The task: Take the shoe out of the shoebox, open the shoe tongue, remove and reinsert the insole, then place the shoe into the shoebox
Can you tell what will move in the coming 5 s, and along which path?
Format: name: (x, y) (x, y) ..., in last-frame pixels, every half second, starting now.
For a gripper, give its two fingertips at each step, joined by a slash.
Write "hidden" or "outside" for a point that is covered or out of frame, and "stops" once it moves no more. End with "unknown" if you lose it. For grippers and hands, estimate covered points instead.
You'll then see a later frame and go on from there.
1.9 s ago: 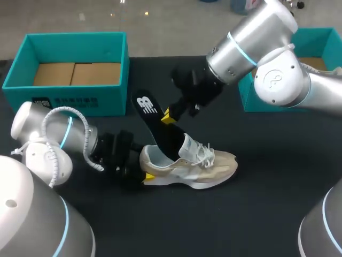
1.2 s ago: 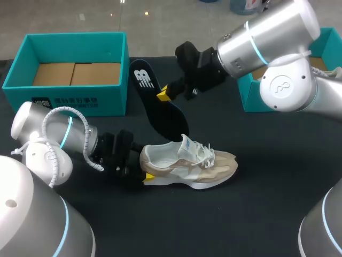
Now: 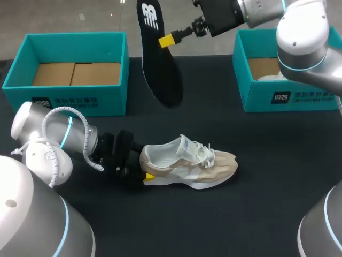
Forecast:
black and blue insole: (159, 54) (169, 43) (170, 46) (192, 50) (203, 59) (210, 69) (215, 76) stops
left gripper: (155, 177)/(153, 152) (155, 177)/(153, 152) (155, 177)/(153, 152) (155, 177)/(153, 152) (155, 177)/(153, 152) (155, 177)/(153, 152) (155, 178)/(153, 151) (155, 179)/(153, 150) (151, 179)/(151, 149) (145, 179)/(148, 149) (143, 178)/(147, 149)
right gripper: (160, 43)/(161, 42) (171, 29)/(173, 30) (171, 33)/(173, 33) (193, 37)/(195, 38) (204, 46)/(206, 47) (213, 57)/(215, 57) (218, 63)/(220, 64) stops

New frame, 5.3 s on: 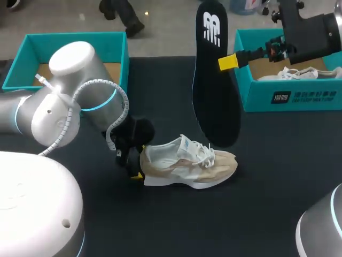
beige and white sneaker: (188, 165) (188, 165) (188, 165) (188, 165) (188, 165) (188, 165) (188, 165) (187, 163) (185, 161) (179, 157) (173, 153)
left gripper: (142, 178)/(146, 149) (143, 174)/(149, 146) (147, 167)/(152, 141) (153, 160)/(158, 135) (167, 154)/(173, 130) (176, 155)/(181, 135) (177, 155)/(180, 147) (176, 153)/(179, 148) (175, 148)/(179, 144) (176, 141)/(181, 139) (177, 135)/(182, 136)

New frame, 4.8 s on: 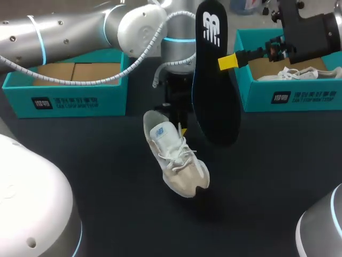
beige and white sneaker: (175, 155) (170, 150) (172, 147) (178, 150) (180, 151) stops
black and blue insole: (215, 76) (215, 76) (215, 76) (215, 76) (215, 76) (215, 76) (215, 76) (215, 75) (217, 72) (226, 58) (236, 44)
left gripper: (177, 136)/(183, 136) (176, 134)/(181, 136) (180, 133)/(185, 136) (183, 134)/(189, 137) (185, 136)/(192, 140) (182, 132)/(199, 141) (183, 121)/(206, 127) (182, 116)/(207, 117) (181, 109)/(207, 106) (181, 102)/(205, 94) (181, 95)/(203, 81)
right gripper: (219, 64)/(220, 64) (219, 64)/(220, 64) (219, 64)/(220, 64) (219, 64)/(220, 64) (219, 64)/(220, 64) (219, 64)/(220, 64) (219, 64)/(220, 64) (219, 63)/(220, 64) (221, 60)/(223, 61) (230, 45)/(232, 46) (240, 29)/(242, 31)

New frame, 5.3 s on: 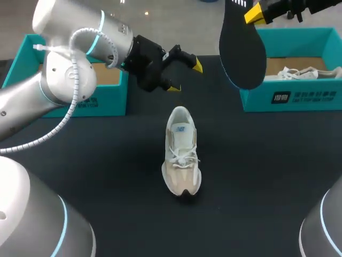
black and blue insole: (241, 35) (242, 32) (238, 33) (226, 40) (214, 48) (207, 52) (206, 52) (203, 52) (197, 52) (193, 51) (189, 51)
left gripper: (181, 90)/(203, 73) (185, 78)/(202, 58) (189, 70)/(202, 47) (193, 68)/(203, 43) (197, 67)/(204, 39) (200, 63)/(205, 39) (204, 57)/(206, 47) (203, 52)/(204, 50) (196, 51)/(197, 49) (192, 51)/(193, 49) (188, 50)/(189, 48)
right gripper: (245, 20)/(248, 22) (248, 17)/(250, 20) (244, 19)/(246, 22) (232, 26)/(234, 29) (219, 34)/(221, 37) (211, 38)/(214, 42) (211, 37)/(213, 41) (215, 32)/(219, 46) (232, 29)/(239, 57) (248, 32)/(253, 62) (255, 35)/(260, 64)

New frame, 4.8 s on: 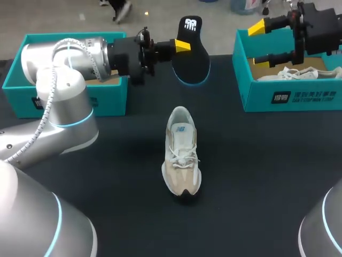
black and blue insole: (191, 51) (188, 51) (185, 47) (183, 45) (182, 43) (183, 43) (185, 46) (188, 48) (190, 51) (192, 57) (193, 68)
left gripper: (190, 51)/(191, 49) (187, 50)/(188, 48) (184, 49)/(185, 44) (182, 48)/(183, 48) (182, 48)/(183, 51) (183, 49)/(184, 50) (185, 50)/(186, 51) (187, 50)/(188, 50) (189, 50)/(190, 50) (189, 53)/(190, 51) (189, 61)/(191, 59)
right gripper: (248, 33)/(253, 63) (257, 36)/(262, 65) (259, 36)/(263, 65) (259, 36)/(263, 65) (259, 36)/(263, 65) (259, 36)/(263, 65) (259, 36)/(263, 65) (259, 36)/(263, 65) (259, 36)/(263, 65) (259, 36)/(263, 65) (255, 35)/(262, 63)

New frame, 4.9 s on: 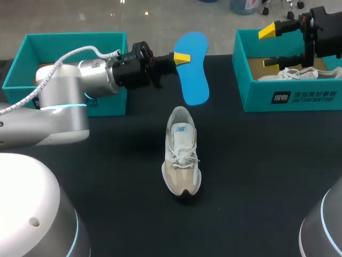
black and blue insole: (193, 67) (194, 69) (196, 69) (198, 70) (199, 71) (201, 73) (201, 74) (200, 75) (199, 75) (197, 74) (195, 73)
left gripper: (189, 60)/(191, 58) (191, 62)/(192, 60) (193, 62)/(195, 59) (195, 64)/(197, 61) (197, 65)/(198, 62) (199, 66)/(200, 64) (199, 67)/(200, 65) (198, 68)/(199, 65) (196, 68)/(198, 65) (194, 67)/(196, 65) (192, 67)/(193, 64)
right gripper: (259, 36)/(263, 65) (241, 31)/(258, 55) (222, 35)/(252, 49) (207, 40)/(245, 47) (196, 46)/(235, 49) (185, 52)/(224, 51) (179, 54)/(219, 52) (176, 54)/(216, 52) (181, 50)/(218, 53) (191, 45)/(223, 55) (201, 39)/(228, 56)

